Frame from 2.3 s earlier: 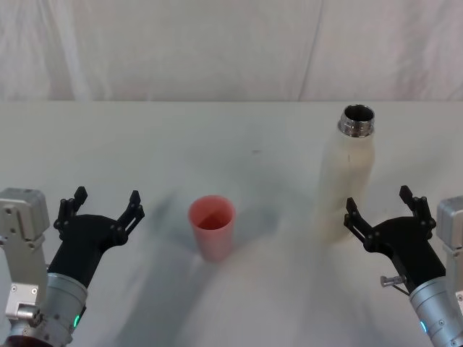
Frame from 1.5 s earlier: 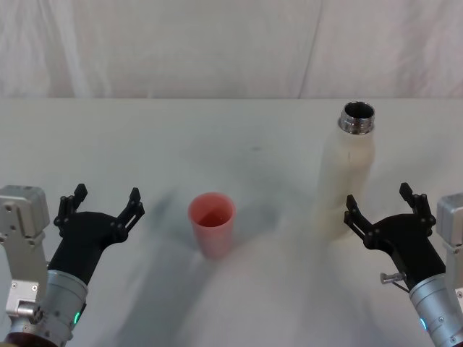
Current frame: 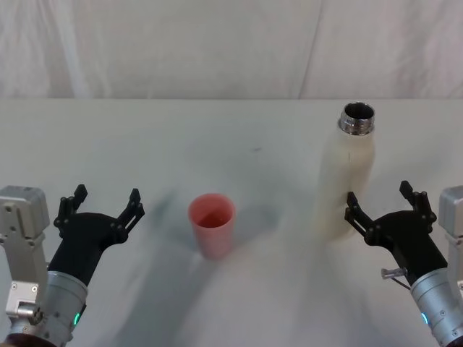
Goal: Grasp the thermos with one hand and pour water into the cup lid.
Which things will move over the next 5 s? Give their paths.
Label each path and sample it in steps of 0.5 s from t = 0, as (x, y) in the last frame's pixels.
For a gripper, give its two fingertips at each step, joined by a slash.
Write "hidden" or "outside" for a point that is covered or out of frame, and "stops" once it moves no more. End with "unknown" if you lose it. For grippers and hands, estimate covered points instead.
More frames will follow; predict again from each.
cream thermos bottle: (345, 177) (345, 177) (345, 177) (341, 176) (343, 176) (344, 176) (345, 176) (345, 177) (342, 177) (340, 175) (339, 169)
robot's right gripper: (350, 191)/(400, 181) (341, 192)/(391, 181) (327, 191)/(375, 178) (316, 191)/(364, 176) (319, 190)/(366, 176) (324, 189)/(370, 175) (324, 183)/(369, 171) (320, 178)/(365, 167) (315, 176)/(359, 166) (310, 172)/(353, 162) (310, 172)/(352, 162)

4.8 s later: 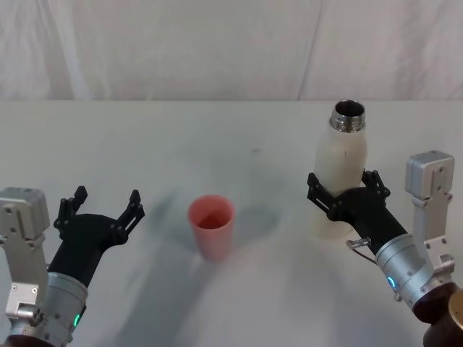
cream thermos bottle: (339, 173) (340, 163) (340, 153) (335, 149) (319, 152) (302, 157) (297, 163) (294, 165) (292, 167) (291, 166) (292, 162)
robot's right gripper: (309, 171)/(351, 162) (311, 168)/(354, 157) (310, 157)/(356, 140) (305, 155)/(351, 135) (292, 160)/(337, 134) (276, 170)/(316, 138) (271, 175)/(306, 140) (271, 179)/(300, 143) (270, 181)/(294, 145) (269, 182)/(288, 146) (272, 180)/(288, 143)

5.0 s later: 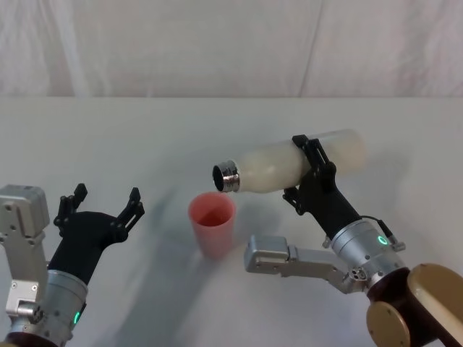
cream thermos bottle: (292, 162) (293, 163) (293, 163) (292, 161) (294, 159) (296, 156) (296, 156) (297, 156) (301, 157) (307, 158) (311, 156)
robot's right gripper: (272, 180)/(288, 143) (275, 179)/(289, 142) (273, 178)/(285, 141) (273, 177)/(284, 140) (276, 176)/(286, 140) (278, 175)/(287, 138) (279, 176)/(288, 139) (278, 176)/(287, 139) (281, 174)/(294, 137) (285, 172)/(305, 134) (286, 170)/(311, 132)

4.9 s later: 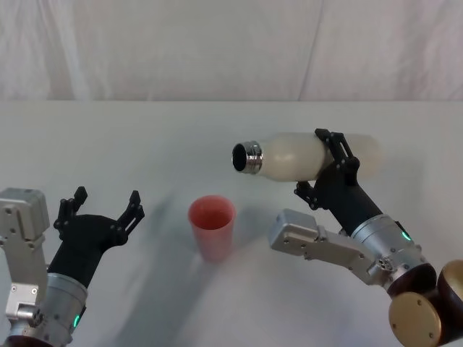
cream thermos bottle: (310, 157) (315, 155) (321, 153) (327, 151) (329, 151) (327, 152) (325, 153) (322, 153) (318, 151) stops
robot's right gripper: (286, 170)/(310, 132) (289, 168)/(322, 132) (292, 166)/(333, 134) (298, 160)/(342, 134) (302, 157)/(346, 139) (305, 159)/(347, 148) (301, 157)/(343, 145) (293, 149)/(335, 138) (290, 149)/(330, 140) (289, 151)/(330, 142) (289, 153)/(329, 144)

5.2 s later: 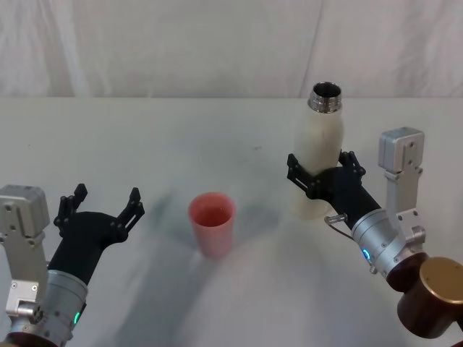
robot's right gripper: (289, 154)/(330, 144) (289, 156)/(330, 146) (295, 156)/(336, 147) (298, 156)/(340, 146) (297, 160)/(339, 149) (304, 173)/(348, 162) (321, 181)/(365, 170) (341, 188)/(388, 177) (357, 198)/(406, 188) (362, 201)/(413, 191) (348, 203)/(398, 191)

